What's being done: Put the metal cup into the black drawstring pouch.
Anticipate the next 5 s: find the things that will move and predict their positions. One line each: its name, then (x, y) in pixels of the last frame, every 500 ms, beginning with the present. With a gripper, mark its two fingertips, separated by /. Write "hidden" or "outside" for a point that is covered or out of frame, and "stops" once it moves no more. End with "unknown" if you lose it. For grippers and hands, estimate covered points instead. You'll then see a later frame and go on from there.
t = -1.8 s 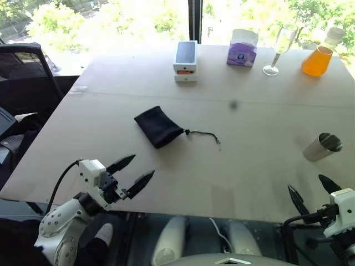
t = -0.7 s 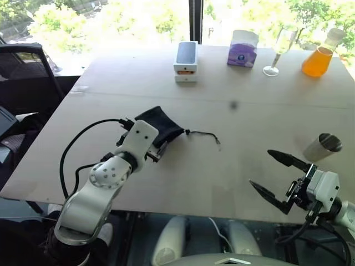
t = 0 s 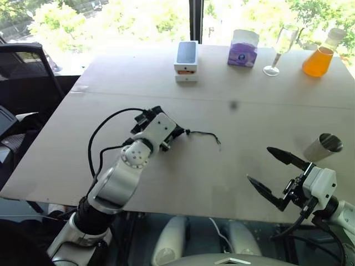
black drawstring pouch: (159, 127) (156, 124) (167, 126) (197, 135) (205, 134) (212, 134) (213, 134) (212, 133) (211, 133) (209, 133) (214, 123)
metal cup: (322, 147) (322, 147) (322, 147) (322, 147) (322, 147) (323, 148) (292, 142) (254, 138) (239, 140) (234, 142) (224, 135)
left gripper: (155, 122)/(176, 136) (164, 125)/(171, 132) (179, 129)/(182, 132) (212, 131)/(214, 134) (220, 130)/(222, 133) (226, 130)/(228, 133) (227, 130)/(229, 133) (226, 129)/(227, 132) (224, 131)/(226, 134) (224, 133)/(225, 136) (230, 125)/(231, 128)
right gripper: (247, 176)/(267, 147) (247, 176)/(267, 149) (256, 166)/(278, 143) (284, 146)/(308, 135) (302, 149)/(316, 136) (311, 151)/(320, 137) (284, 147)/(295, 136) (248, 139)/(258, 134) (231, 139)/(240, 136) (224, 142)/(233, 138) (216, 136)/(225, 131)

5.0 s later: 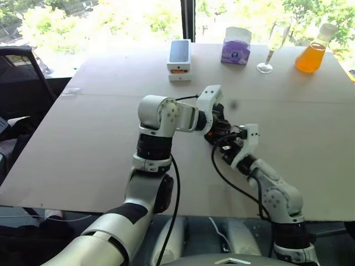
black drawstring pouch: (214, 123) (212, 113) (209, 110) (203, 104) (201, 113) (200, 116) (198, 105) (196, 99) (195, 101) stops
metal cup: (224, 135) (223, 127) (228, 125) (227, 117) (225, 121) (222, 124) (218, 119) (207, 110) hidden hidden hidden
left gripper: (230, 125)/(231, 128) (229, 116)/(230, 119) (225, 118)/(226, 121) (220, 114)/(220, 117) (218, 121)/(218, 125) (218, 122)/(219, 125) (217, 111)/(218, 114) (216, 102)/(217, 105) (215, 99)/(216, 102) stops
right gripper: (216, 136)/(225, 131) (216, 128)/(225, 123) (221, 124)/(230, 121) (219, 117)/(230, 114) (218, 123)/(230, 118) (216, 126)/(228, 120) (213, 120)/(224, 116) (202, 114)/(213, 108) (195, 113)/(204, 105) stops

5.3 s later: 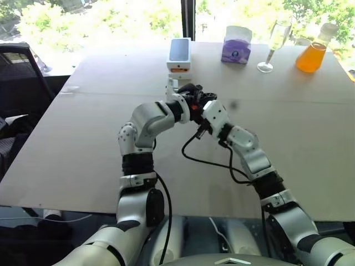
black drawstring pouch: (195, 104) (191, 124) (187, 127) (177, 126) (177, 127) (177, 126) (179, 126) (182, 127) stops
left gripper: (215, 96)/(216, 99) (205, 114)/(207, 117) (198, 118)/(199, 121) (183, 118)/(184, 122) (182, 119)/(183, 123) (180, 121)/(183, 126) (186, 117)/(196, 131) (198, 105)/(208, 119) (204, 105)/(208, 114) (207, 113)/(209, 117) (205, 124)/(209, 128)
right gripper: (194, 111)/(205, 102) (190, 133)/(201, 120) (202, 139)/(210, 121) (209, 130)/(216, 113) (194, 130)/(200, 118) (208, 121)/(210, 118) (215, 112)/(217, 108) (210, 103)/(212, 99) (206, 98)/(208, 94) (218, 96)/(220, 92) (241, 92)/(243, 89)

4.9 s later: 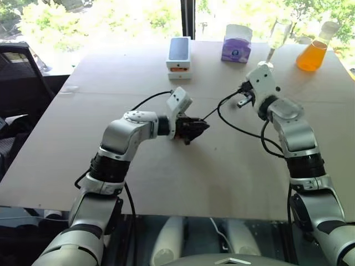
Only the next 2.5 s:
black drawstring pouch: (183, 128) (182, 132) (182, 136) (188, 131) (194, 126) (197, 124)
left gripper: (206, 122)/(210, 126) (203, 128)/(211, 135) (201, 132)/(214, 145) (175, 138)/(189, 149) (149, 144)/(165, 153) (133, 147)/(150, 155)
right gripper: (242, 90)/(244, 88) (239, 113)/(244, 106) (237, 140)/(244, 127) (253, 148)/(266, 134) (269, 157)/(288, 142) (278, 159)/(300, 144)

